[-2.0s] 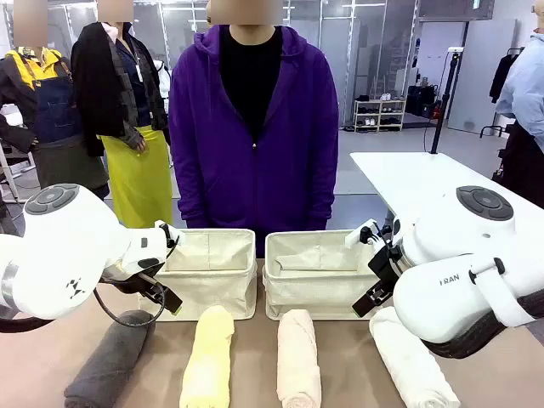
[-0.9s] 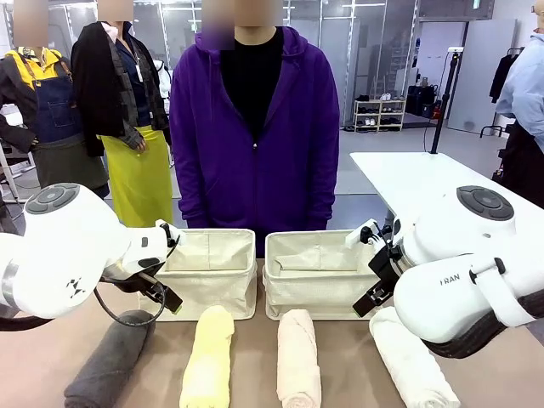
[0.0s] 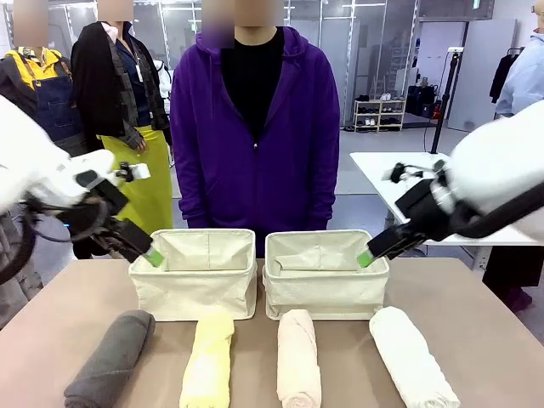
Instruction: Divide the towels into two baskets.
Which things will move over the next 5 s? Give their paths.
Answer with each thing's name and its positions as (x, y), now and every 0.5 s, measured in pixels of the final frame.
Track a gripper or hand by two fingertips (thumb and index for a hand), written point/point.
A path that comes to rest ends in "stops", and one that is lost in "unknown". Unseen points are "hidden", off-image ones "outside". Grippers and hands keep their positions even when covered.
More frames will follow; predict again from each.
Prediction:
hand on the left: outside outside outside outside outside outside (239, 247)/(231, 258) (235, 247)/(228, 258) (225, 247)/(218, 258) (218, 248)/(210, 259) (213, 249)/(206, 260)
hand on the right: outside outside outside outside (305, 235)/(311, 248) (323, 213)/(329, 230) (317, 220)/(323, 240) (315, 221)/(323, 240) (312, 220)/(321, 240) (306, 218)/(316, 238) (303, 218)/(313, 238)
robot's left gripper: (157, 262)/(136, 259) (77, 231)/(70, 253) outside outside outside stops
robot's right gripper: (388, 255)/(363, 260) (449, 234)/(441, 210) outside outside outside outside outside outside outside (490, 265)/(459, 241) (460, 292)/(423, 280)

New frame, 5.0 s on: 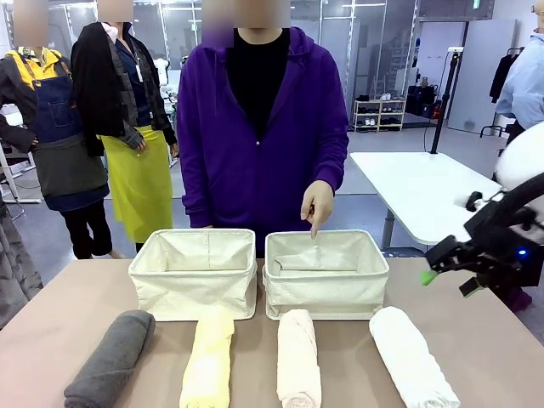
rolled white towel: (412, 360) (412, 360) (412, 360) (412, 360) (411, 360) (410, 360) (422, 350) (408, 325) (376, 290) (344, 256) (325, 243)
hand on the right: (303, 218)/(313, 238) (304, 218)/(314, 237) (304, 217)/(314, 237) (302, 217)/(312, 237) (302, 218)/(313, 238) (302, 218)/(313, 238) (302, 217)/(314, 237) (301, 220)/(312, 239) (301, 226)/(310, 242) (300, 231)/(308, 246) outside
robot's right gripper: (460, 292)/(423, 280) (432, 314)/(392, 309) (427, 330)/(387, 330) (417, 349)/(384, 350) (405, 355)/(391, 355) (405, 352)/(389, 353) (405, 343)/(391, 348) (401, 286)/(398, 300) (340, 224)/(344, 237) (317, 237)/(320, 248) (314, 243)/(317, 253)

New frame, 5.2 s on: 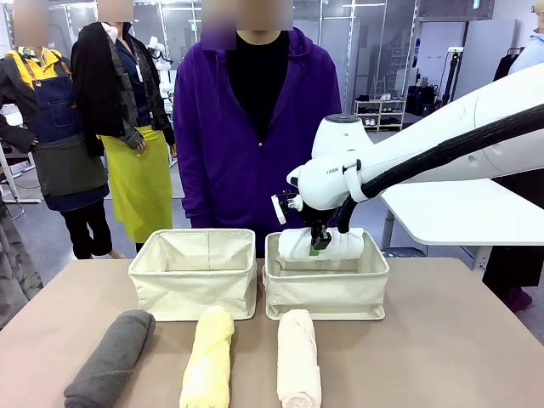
rolled white towel: (321, 244) (317, 253) (313, 262) (311, 268) stops
hand on the left: outside outside outside outside outside outside outside outside outside (218, 247)/(209, 258) (209, 224)/(201, 240)
robot's right gripper: (309, 238)/(314, 254) (310, 233)/(316, 254) (309, 231)/(317, 254) (310, 231)/(317, 254) (310, 231)/(317, 254) (320, 218)/(326, 241) (367, 211)/(363, 222) (471, 249)/(474, 236) outside stops

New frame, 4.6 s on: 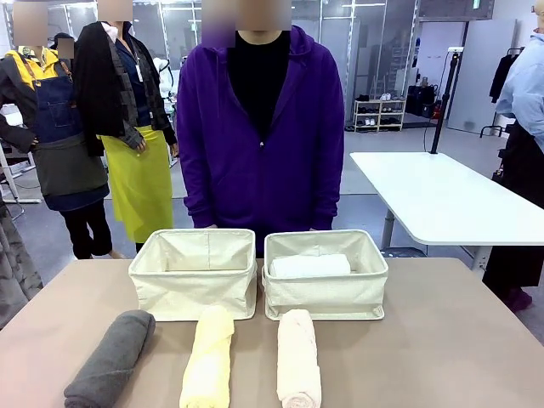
hand on the left: (218, 247)/(209, 258) (207, 218)/(199, 235) (206, 219)/(197, 241) (204, 216)/(195, 239) (198, 215)/(191, 238) (194, 216)/(188, 239) (195, 216)/(189, 240) stops
hand on the right: (307, 249)/(313, 260) (318, 250)/(324, 261) (331, 249)/(337, 260) (328, 250)/(334, 261) (318, 249)/(324, 261) (308, 248)/(314, 259) (305, 248)/(310, 259) (306, 248)/(312, 259) stops
robot's left gripper: outside outside outside outside (11, 261)/outside (66, 284)/(35, 298) (115, 320)/(79, 325) (133, 343)/(94, 344) (131, 350)/(91, 347) (131, 346)/(91, 343) (131, 350)/(92, 346)

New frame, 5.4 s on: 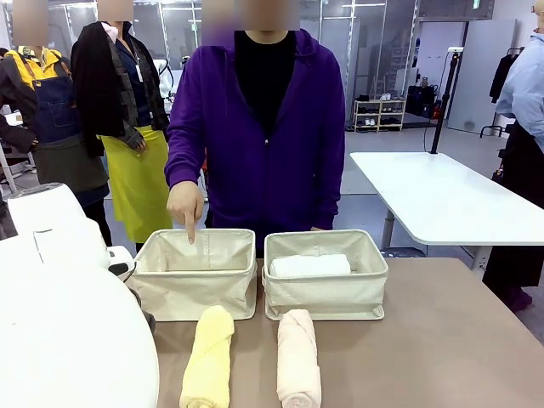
rolled dark gray towel: (110, 363) (107, 358) (103, 353) (99, 349) (92, 319) (100, 295) (103, 283) (150, 246) (176, 237) (184, 240) (193, 248)
hand on the left: (198, 219)/(192, 243) (198, 220)/(192, 244) (199, 220)/(193, 244) (199, 220)/(193, 245) (198, 220)/(192, 244) (200, 220)/(194, 244) (201, 220)/(195, 245) (201, 220)/(195, 243) (214, 205)/(210, 216) (215, 233)/(207, 243) outside
robot's left gripper: (132, 354)/(93, 349) (129, 362)/(101, 358) (123, 361)/(112, 360) (113, 344)/(100, 342) (105, 311)/(96, 307) (112, 292)/(111, 283) (111, 288)/(112, 277) (149, 244)/(157, 234) (178, 239)/(184, 230) (183, 245)/(187, 236) (191, 250)/(199, 230)

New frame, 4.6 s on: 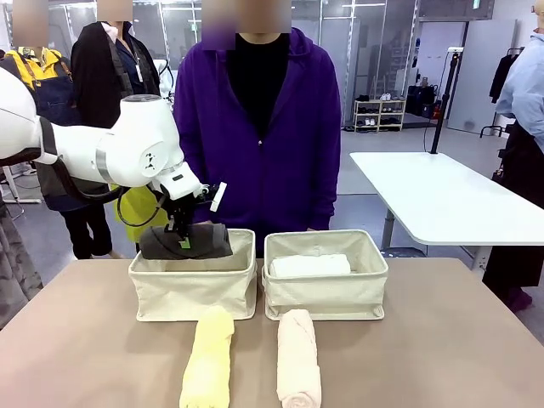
rolled dark gray towel: (185, 241) (195, 250) (205, 271) stops
hand on the left: (214, 241)/(205, 252) outside outside outside outside outside outside outside (224, 249)/(217, 260) (233, 248)/(225, 259) (237, 246)/(229, 257)
hand on the right: (305, 249)/(311, 260) (305, 248)/(311, 259) (305, 247)/(311, 258) (305, 248)/(311, 259) (305, 248)/(311, 259) (305, 248)/(311, 259) (305, 248)/(311, 259) (305, 248)/(311, 259) (308, 238)/(315, 250) (324, 222)/(330, 237) (330, 222)/(337, 241)
robot's left gripper: (185, 246)/(189, 236) (192, 250)/(199, 232) (192, 249)/(201, 227) (193, 251)/(201, 229) (193, 251)/(201, 229) (194, 237)/(196, 218) (145, 203)/(148, 203) outside outside outside outside

